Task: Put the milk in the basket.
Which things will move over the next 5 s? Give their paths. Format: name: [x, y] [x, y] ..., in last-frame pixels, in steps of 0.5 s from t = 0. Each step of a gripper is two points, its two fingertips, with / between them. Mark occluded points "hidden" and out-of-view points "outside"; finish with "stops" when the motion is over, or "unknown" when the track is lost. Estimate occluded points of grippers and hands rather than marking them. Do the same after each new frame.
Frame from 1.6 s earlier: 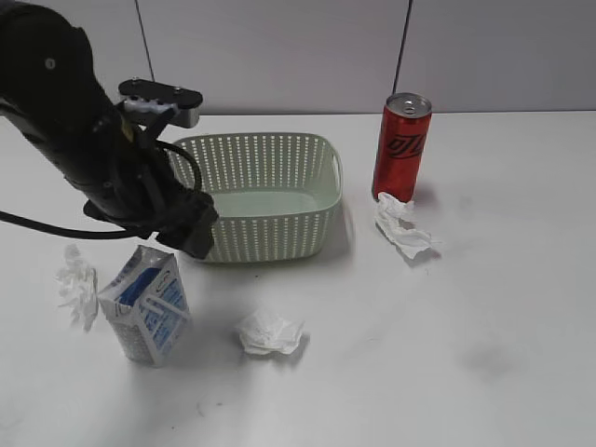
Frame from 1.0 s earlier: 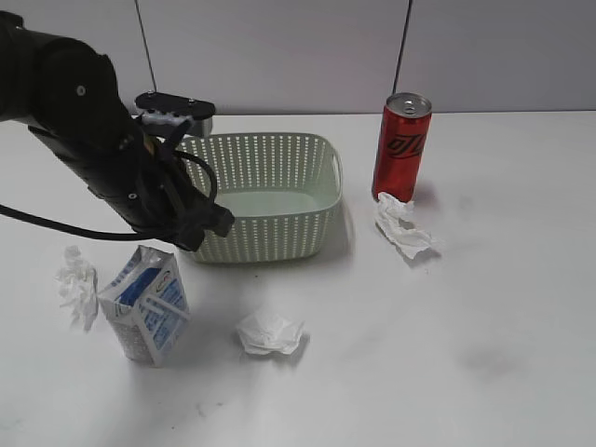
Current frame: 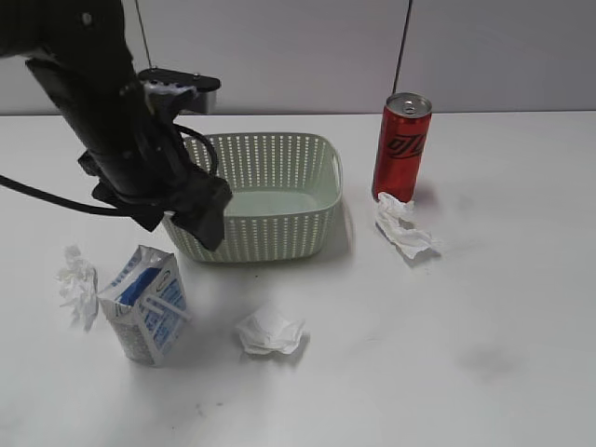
robot's left gripper: [165, 224]/[215, 245] [123, 177]/[177, 200] [39, 111]/[103, 135] outside/[27, 173] outside outside stops

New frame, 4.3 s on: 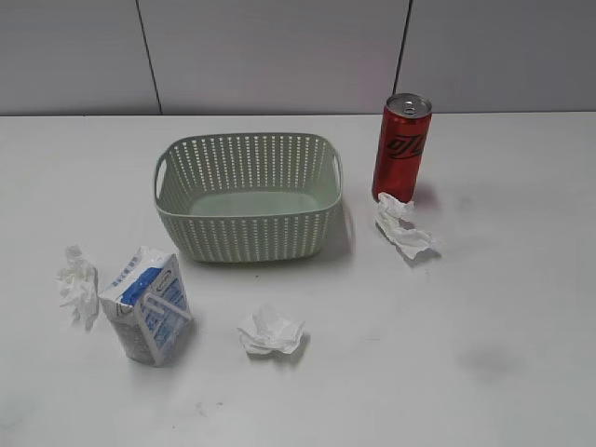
blue and white milk carton: [146, 306] [146, 306] [146, 306] [146, 306] [146, 306] [146, 306] [146, 306] [146, 306] [134, 301] [121, 296] [158, 175]
robot's left gripper: outside outside outside outside/[19, 216] [40, 216]/[105, 242] [93, 258]/[151, 282] [124, 272]/[178, 294] [135, 295]/[182, 316] [140, 305]/[166, 317] [117, 287]/[145, 300] [156, 164]/[185, 174]

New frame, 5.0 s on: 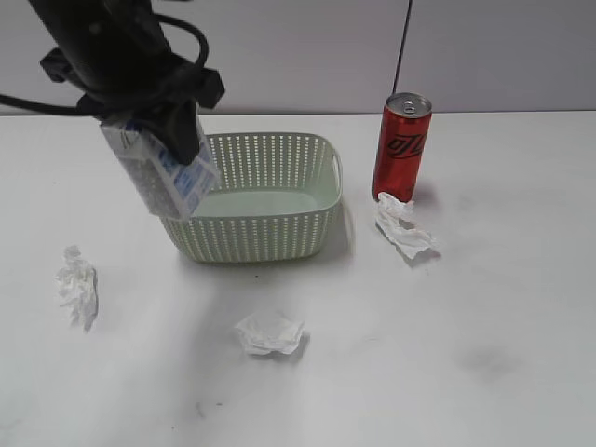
blue and white milk carton: [162, 164] [178, 155] [207, 154] [224, 174] [228, 185] stops
robot's left gripper: [159, 153]/[188, 162] [172, 129]/[200, 137] [203, 133]/[228, 140] [223, 172]/[246, 179] [213, 176]/[259, 190] [213, 139]/[260, 152] [156, 45]/[209, 56] [44, 91]/[101, 100] outside/[29, 173] outside outside

